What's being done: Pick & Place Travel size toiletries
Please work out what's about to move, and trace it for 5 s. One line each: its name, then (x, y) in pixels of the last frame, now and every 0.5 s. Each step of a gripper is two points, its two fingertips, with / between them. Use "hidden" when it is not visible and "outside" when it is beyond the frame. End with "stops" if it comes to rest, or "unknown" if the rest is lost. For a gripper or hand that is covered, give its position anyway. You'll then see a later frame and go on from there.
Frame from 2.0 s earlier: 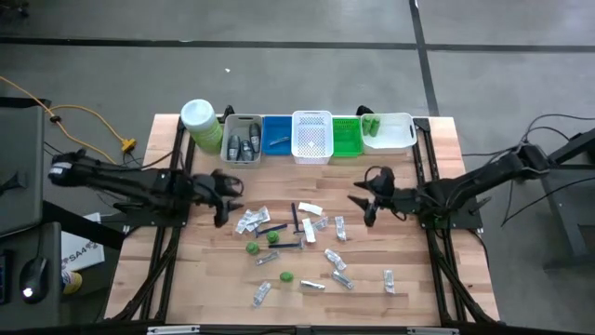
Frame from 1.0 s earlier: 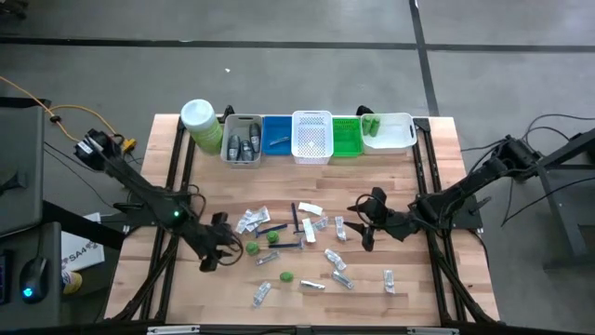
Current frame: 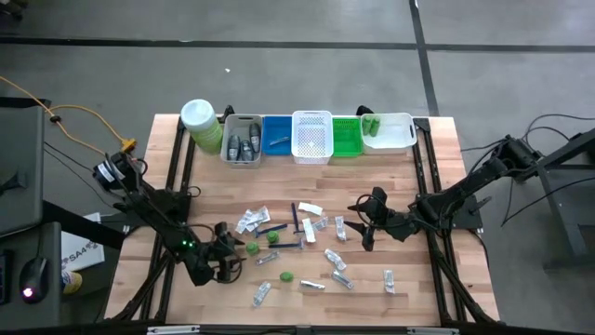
small green bottle: (252, 248) (252, 248) (252, 248) (252, 248) (253, 248) (252, 242) (266, 207) (281, 191) (293, 189) (304, 190) (309, 190)
robot's left gripper: (246, 244)/(247, 259) (249, 242)/(251, 260) (252, 240)/(256, 258) (256, 242)/(260, 258) (259, 246)/(261, 254) (259, 242)/(260, 248) (273, 198)/(274, 205) (289, 188)/(289, 195) (305, 190)/(305, 196) (315, 191)/(314, 197) (314, 192)/(313, 198)
robot's right gripper: (344, 222)/(347, 209) (344, 222)/(347, 209) (344, 222)/(347, 209) (344, 221)/(347, 209) (344, 221)/(347, 209) (344, 222)/(347, 209) (344, 218)/(348, 206) (333, 200)/(339, 188) (316, 194)/(319, 181) (306, 197)/(309, 183) (305, 193)/(306, 183)

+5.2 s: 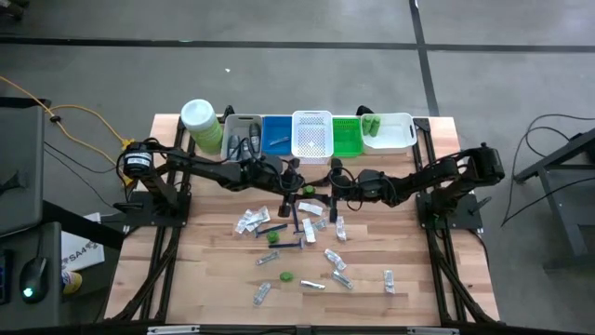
small green bottle: (309, 190) (312, 184) (336, 155) (379, 131) (393, 134) (396, 132) (394, 127) (388, 126) (383, 125) stops
robot's left gripper: (314, 192)/(313, 198) (314, 186)/(312, 199) (298, 168)/(298, 181) (289, 161)/(290, 173) stops
robot's right gripper: (305, 192)/(306, 185) (305, 187)/(306, 182) (328, 152)/(331, 148) (377, 131)/(382, 129) (390, 127)/(395, 126) (394, 126)/(399, 126) (390, 121)/(395, 121) (387, 119)/(392, 120) (381, 118)/(386, 118) stops

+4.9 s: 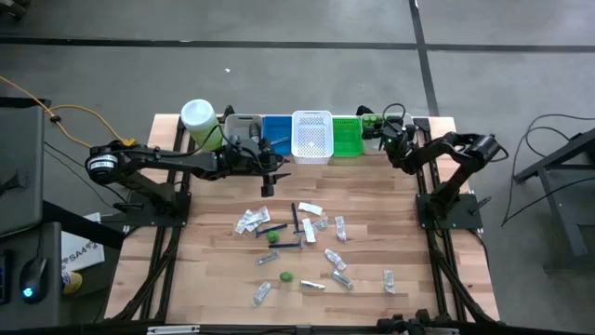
robot's left gripper: (290, 162)/(291, 174) (290, 162)/(291, 174) (279, 165)/(280, 176) (264, 193)/(265, 204) (255, 217)/(257, 229) (262, 231)/(263, 242) (268, 236)/(269, 247) (270, 232)/(272, 243) (272, 230)/(274, 245) (274, 229)/(276, 244) (279, 232)/(281, 244)
robot's right gripper: (377, 119)/(386, 119) (380, 113)/(390, 113) (375, 114)/(385, 112) (362, 139)/(370, 133) (355, 166)/(361, 158) (353, 179)/(358, 170) (353, 181)/(358, 173) stops

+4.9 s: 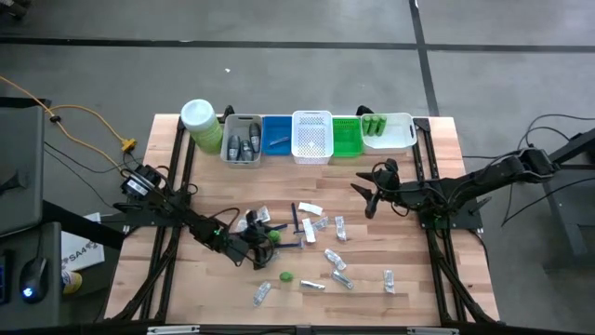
small green bottle: (274, 237) (287, 222) (299, 207) (305, 194) (306, 191) (306, 190) (307, 186) (330, 155) (378, 124) (391, 125) (392, 125)
robot's left gripper: (278, 231)/(281, 244) (281, 231)/(282, 236) (307, 204)/(307, 210) (313, 188)/(313, 195) (313, 188)/(312, 195) (312, 189)/(311, 195) (311, 186)/(310, 196) (295, 162)/(296, 175) (288, 154)/(290, 168) (274, 155)/(276, 168) (274, 157)/(275, 170)
robot's right gripper: (351, 183)/(356, 174) (350, 186)/(354, 176) (338, 195)/(341, 184) (325, 197)/(327, 181) (300, 195)/(302, 178) (300, 193)/(301, 182) (300, 186)/(301, 181) (317, 153)/(320, 149) (372, 118)/(377, 117) (393, 118)/(398, 119) (393, 118)/(398, 119)

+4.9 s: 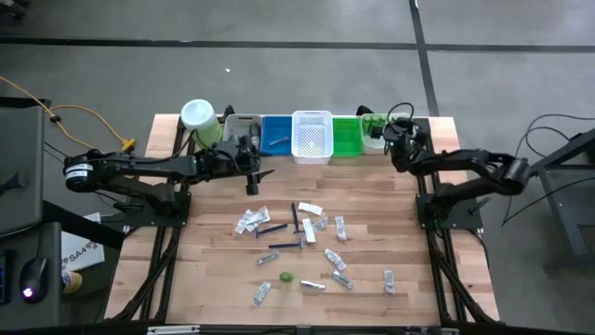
robot's left gripper: (274, 156)/(275, 170) (274, 157)/(275, 171) (274, 158)/(275, 171) (274, 158)/(275, 171) (274, 158)/(275, 172) (274, 159)/(276, 172) (263, 157)/(266, 170) (260, 189)/(260, 203) (254, 212)/(256, 225) (263, 246)/(262, 261) (262, 271)/(258, 285)
robot's right gripper: (394, 119)/(398, 119) (390, 116)/(395, 117) (386, 117)/(391, 118) (384, 117)/(393, 118) (386, 109)/(396, 110) (374, 109)/(385, 108) (352, 149)/(360, 142) (345, 197)/(348, 187) (345, 233)/(345, 221) (339, 253)/(339, 241) (340, 256)/(339, 244)

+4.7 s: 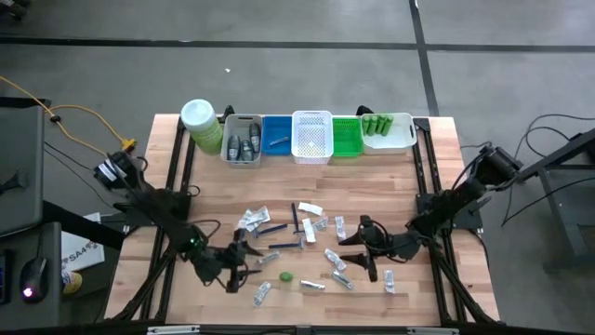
small green bottle: (286, 276) (286, 276) (286, 276) (286, 276) (286, 276) (286, 276) (287, 277) (288, 276) (290, 269) (298, 249) (308, 221)
robot's left gripper: (264, 257)/(262, 272) (260, 275)/(255, 289) (261, 276)/(256, 290) (274, 275)/(271, 290) (279, 267)/(278, 282) (281, 271)/(278, 285) (290, 271)/(289, 286) (293, 269)/(291, 283) (293, 271)/(292, 275) (306, 243)/(306, 247) (313, 222)/(313, 226)
robot's right gripper: (339, 257)/(338, 245) (339, 256)/(339, 243) (339, 256)/(339, 243) (340, 256)/(339, 243) (340, 256)/(339, 243) (340, 256)/(339, 243) (340, 256)/(339, 243) (340, 256)/(339, 243) (340, 256)/(339, 243) (334, 245)/(335, 233) (324, 221)/(326, 209)

